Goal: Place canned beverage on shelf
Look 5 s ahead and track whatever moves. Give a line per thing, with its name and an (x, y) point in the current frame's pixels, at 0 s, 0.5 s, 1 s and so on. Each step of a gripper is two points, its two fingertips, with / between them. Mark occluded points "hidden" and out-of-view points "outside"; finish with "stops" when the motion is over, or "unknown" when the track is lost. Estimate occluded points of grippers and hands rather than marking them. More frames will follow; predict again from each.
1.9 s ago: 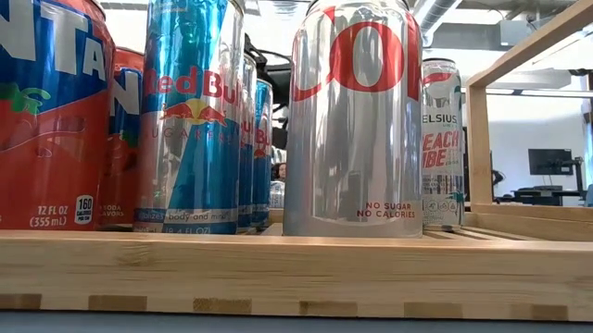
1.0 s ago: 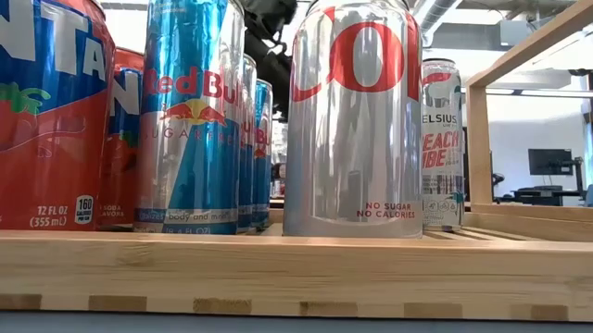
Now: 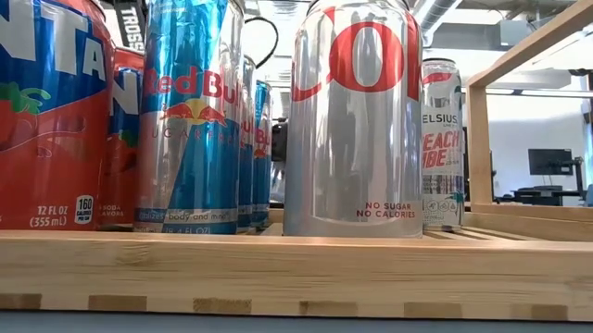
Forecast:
robot's left gripper: (285, 146)/(300, 147) (290, 159)/(305, 161) (291, 169)/(310, 173) (277, 169)/(296, 176) (265, 161)/(282, 164) (272, 165)/(287, 165) (286, 160)/(295, 153) (256, 134)/(260, 124) (230, 101)/(229, 85) (228, 104)/(227, 87) (227, 94)/(225, 77)
robot's right gripper: outside outside outside outside outside (327, 16)/(344, 17) (297, 69)/(313, 73) (285, 97)/(301, 103) (282, 121)/(299, 125) (287, 123)/(304, 127) (299, 126)/(303, 126)

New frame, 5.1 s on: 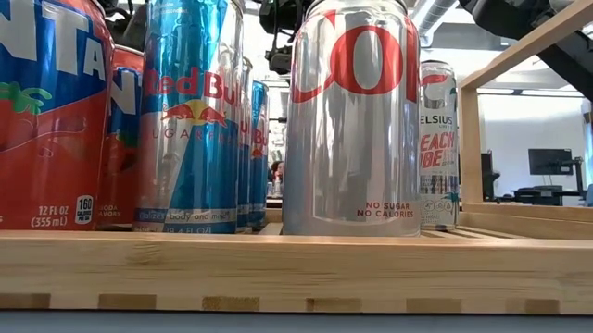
robot's left gripper: (226, 89)/(224, 70) (223, 86)/(221, 70) (223, 86)/(221, 70) (221, 90)/(220, 72) (221, 89)/(219, 70) (222, 89)/(218, 69) (222, 89)/(219, 69) (220, 92)/(217, 73) (219, 96)/(215, 78) stops
robot's right gripper: (299, 126)/(301, 126) (299, 118)/(311, 121) (292, 121)/(312, 123) (292, 121)/(312, 124) (287, 121)/(309, 126) (285, 129)/(308, 133) (294, 142)/(312, 144) (316, 140)/(318, 140) (320, 137)/(307, 135) (319, 104)/(304, 104) (353, 9)/(337, 10)

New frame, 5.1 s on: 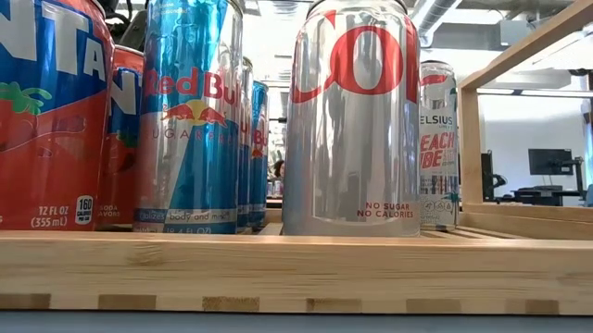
white Celsius Peach Vibe can: hidden hidden (507, 26) (486, 34) (469, 50) (478, 83) (477, 102) (480, 111) (483, 120) (476, 125) (460, 127)
robot's right gripper: outside outside outside outside outside (506, 15)/(440, 20) (495, 35)/(433, 39) (491, 36)/(430, 42) (500, 72)/(440, 77) (482, 66)/(423, 69) (471, 69)/(414, 73)

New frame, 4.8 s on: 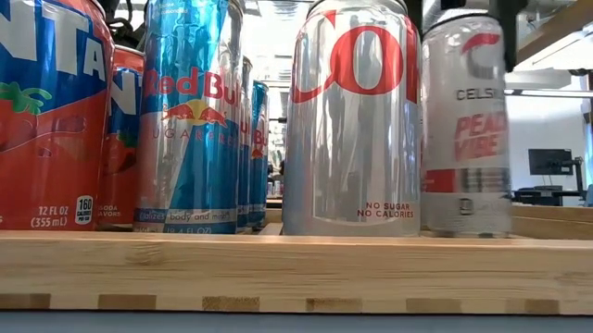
white Celsius Peach Vibe can: (465, 127) (452, 127) (454, 126) (455, 126) (455, 126) (452, 128) stops
robot's right gripper: (484, 70)/(426, 76) (476, 70)/(419, 75) (472, 67)/(414, 72) (471, 65)/(413, 71) (474, 82)/(414, 89) (476, 81)/(409, 92) (485, 73)/(414, 87) (481, 73)/(410, 86) (476, 37)/(388, 62) outside (427, 22)/(405, 35)

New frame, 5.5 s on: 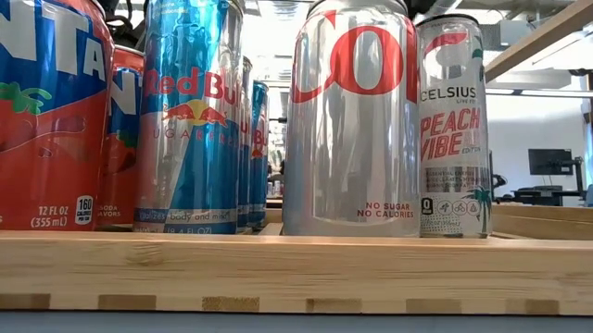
robot's left gripper: (216, 101)/(219, 88) (220, 94)/(220, 77) (218, 98)/(218, 81) (218, 99)/(217, 83) (217, 99)/(217, 83) (221, 90)/(219, 69) (227, 72)/(224, 48) (224, 81)/(220, 60) stops
robot's right gripper: (423, 22)/(411, 30) outside (463, 72)/(462, 72) (481, 82)/(481, 82) (500, 78)/(500, 78) outside (330, 16)/(331, 16) (311, 104)/(321, 104) (311, 138)/(325, 137) stops

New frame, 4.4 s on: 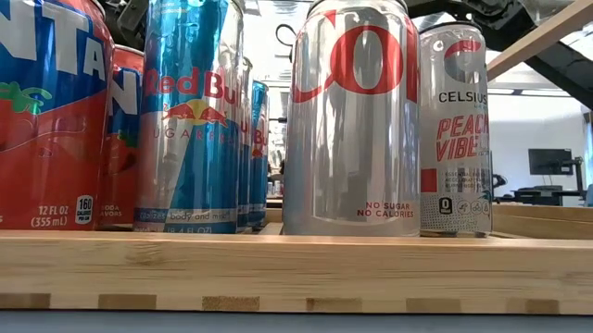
silver can with nutrition label: hidden hidden hidden hidden hidden hidden (284, 153) (286, 157) (289, 162) stops
robot's left gripper: (222, 85)/(219, 64) (222, 85)/(219, 64) (222, 85)/(219, 64) (222, 85)/(219, 64) (219, 91)/(216, 71) (219, 93)/(216, 73) (218, 93)/(216, 74) (218, 94)/(215, 73) (219, 92)/(216, 73) (233, 60)/(233, 44) (264, 100)/(272, 93)
robot's right gripper: (313, 140)/(327, 141) (311, 139)/(324, 136) (316, 141)/(331, 141) (317, 150)/(326, 149) (325, 145)/(324, 143) (321, 131)/(314, 130) (292, 123)/(289, 125) (288, 131)/(286, 133) (295, 134)/(294, 137) (319, 61)/(320, 75) outside

